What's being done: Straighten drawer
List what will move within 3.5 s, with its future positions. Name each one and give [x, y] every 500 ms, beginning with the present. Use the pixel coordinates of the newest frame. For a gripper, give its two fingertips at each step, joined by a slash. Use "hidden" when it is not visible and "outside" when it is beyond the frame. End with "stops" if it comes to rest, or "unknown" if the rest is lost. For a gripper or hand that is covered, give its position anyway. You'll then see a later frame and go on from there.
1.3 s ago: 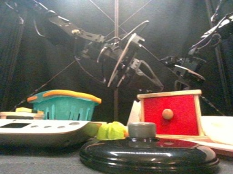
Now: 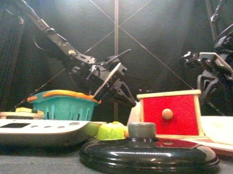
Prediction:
wooden box with red drawer: [170, 114] [170, 114] [174, 115] [184, 115] [189, 115] stops
left gripper: [136, 105]/[133, 106] [143, 105]/[141, 106] [147, 106]/[145, 108] [153, 104]/[151, 106] [157, 104]/[154, 106] [157, 101]/[154, 103] [154, 95]/[151, 97] [151, 88]/[148, 90]
right gripper: [199, 104]/[201, 105] [199, 105]/[201, 106] [202, 106]/[205, 107] [204, 105]/[206, 106] stops

